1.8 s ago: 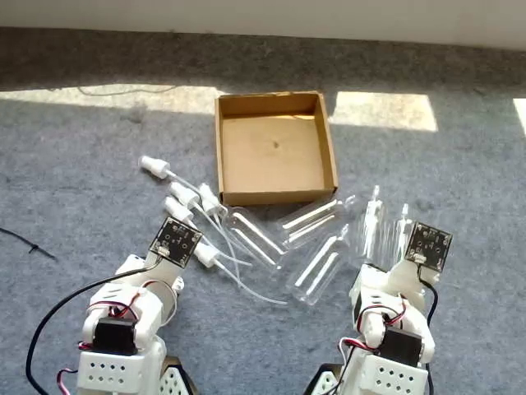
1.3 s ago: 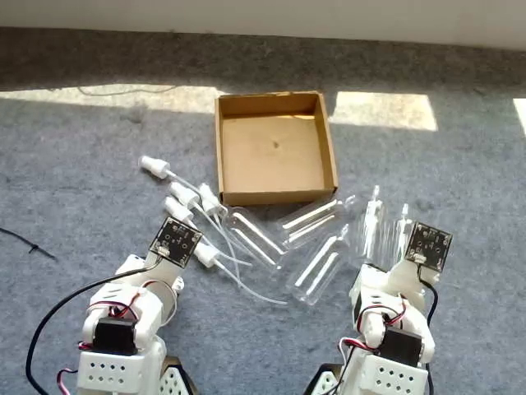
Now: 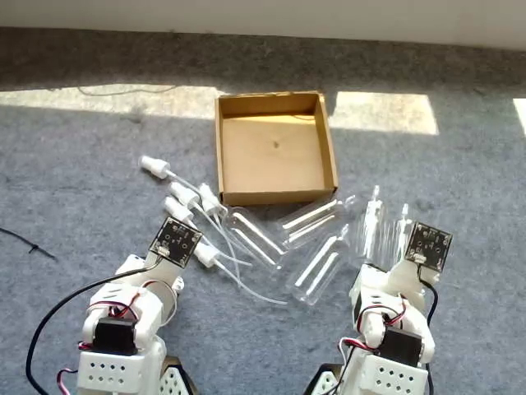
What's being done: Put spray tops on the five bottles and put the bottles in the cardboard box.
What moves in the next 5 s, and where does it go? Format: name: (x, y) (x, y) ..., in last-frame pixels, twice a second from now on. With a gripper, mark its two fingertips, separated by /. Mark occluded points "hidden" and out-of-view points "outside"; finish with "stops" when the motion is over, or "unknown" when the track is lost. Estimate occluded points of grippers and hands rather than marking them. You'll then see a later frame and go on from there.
clear plastic bottle: (401, 246) (401, 246) (401, 246) (416, 249) (431, 252) hidden (448, 258) (448, 258) hidden hidden hidden
right gripper: (388, 270)/(395, 272) (388, 270)/(395, 272) (388, 270)/(395, 272) (405, 255)/(413, 257) (423, 240)/(430, 242) (450, 223)/(459, 225) (476, 225)/(490, 230) (440, 234)/(475, 244) (429, 240)/(472, 249) (427, 241)/(469, 248) (425, 240)/(459, 245)

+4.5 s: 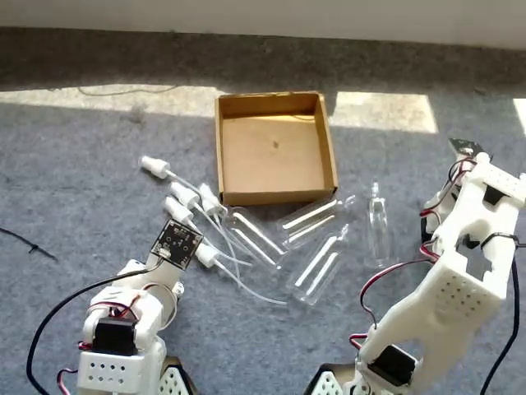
clear plastic bottle: hidden hidden (441, 201) (385, 209) (369, 215) (353, 221) (349, 220) (345, 219) (338, 219) (317, 221) (297, 224)
white spray top with tube: (169, 174) (169, 174) (169, 174) (169, 174) (169, 174) (169, 174) (155, 142) (140, 109) (143, 83) (217, 88) (291, 93)
left gripper: (154, 272)/(160, 275) (154, 272)/(160, 275) (138, 252)/(145, 255) (104, 218)/(114, 218) (122, 196)/(140, 187) (140, 174)/(166, 156) (132, 137)/(155, 123) (124, 100)/(143, 91) (133, 71)/(151, 66) (209, 71)/(233, 73) (285, 71)/(316, 80)
right gripper: (427, 241)/(469, 248) (425, 240)/(459, 245) (425, 184)/(458, 187) (370, 195)/(405, 194) (353, 205)/(387, 201) (336, 214)/(370, 207) (332, 213)/(366, 206) (329, 212)/(363, 205) (320, 212)/(356, 204) (295, 215)/(335, 202) (269, 217)/(314, 200)

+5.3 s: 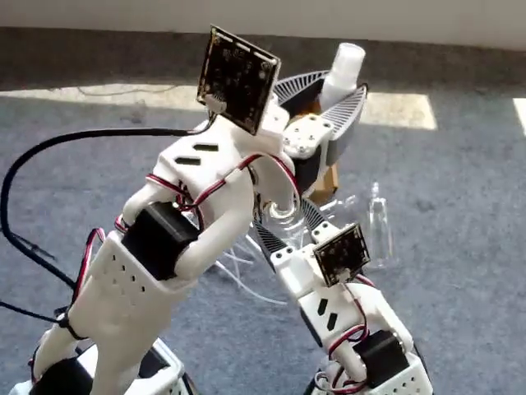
clear plastic bottle: (284, 225) (284, 225) (284, 225) (283, 225) (283, 225) (284, 223) (289, 222) (306, 171) (324, 103) (317, 104) (311, 106)
white spray top with tube: (335, 95) (322, 105) (311, 125) (294, 167) (282, 197) (284, 199) (289, 200) (308, 146) (329, 72) (321, 71) (314, 71)
left gripper: (330, 72)/(366, 85) (318, 84)/(352, 96) (307, 105)/(338, 117) (289, 137)/(322, 149) (262, 134)/(301, 151) (247, 130)/(286, 149) (248, 134)/(287, 156) (196, 158)/(234, 173) (134, 197)/(167, 201) (135, 200)/(168, 204) (136, 203)/(169, 208)
right gripper: (254, 219)/(302, 198) (253, 218)/(301, 198) (253, 218)/(302, 199) (253, 218)/(302, 200) (253, 215)/(298, 197) (255, 212)/(297, 194) (260, 210)/(302, 192) (280, 154)/(322, 143) (302, 82)/(341, 78) (298, 79)/(334, 76) (294, 77)/(329, 74)

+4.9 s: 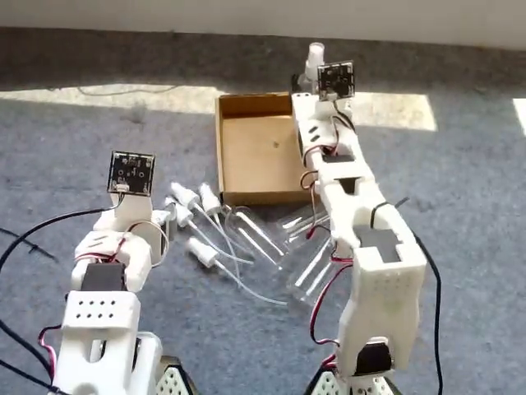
white spray top with tube: (314, 71) (315, 74) (316, 77) (318, 76) (321, 74) (325, 63) (317, 61) (313, 63) (310, 70) stops

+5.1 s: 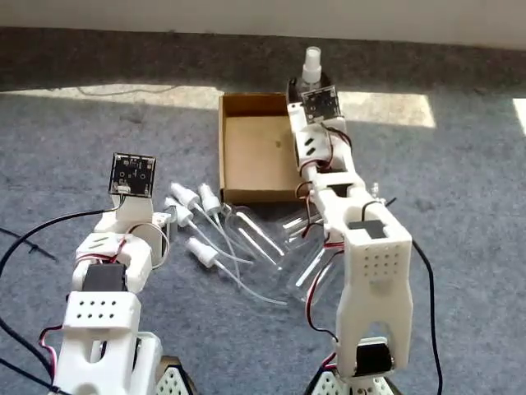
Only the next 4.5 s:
clear plastic bottle: (309, 110) (311, 120) (311, 122) (311, 120) (306, 125) (291, 144) (281, 156) (285, 160) stops
white spray top with tube: (311, 73) (315, 86) (324, 88) (329, 85) (328, 84) (321, 92) hidden hidden hidden (312, 116)
right gripper: (292, 80)/(327, 74) (293, 90)/(330, 84) (296, 94)/(339, 86) (297, 94)/(343, 85) (300, 94)/(342, 84) (303, 103)/(339, 90) (302, 123)/(350, 116) (298, 163)/(393, 179) (282, 143)/(369, 156) (297, 132)/(381, 147)

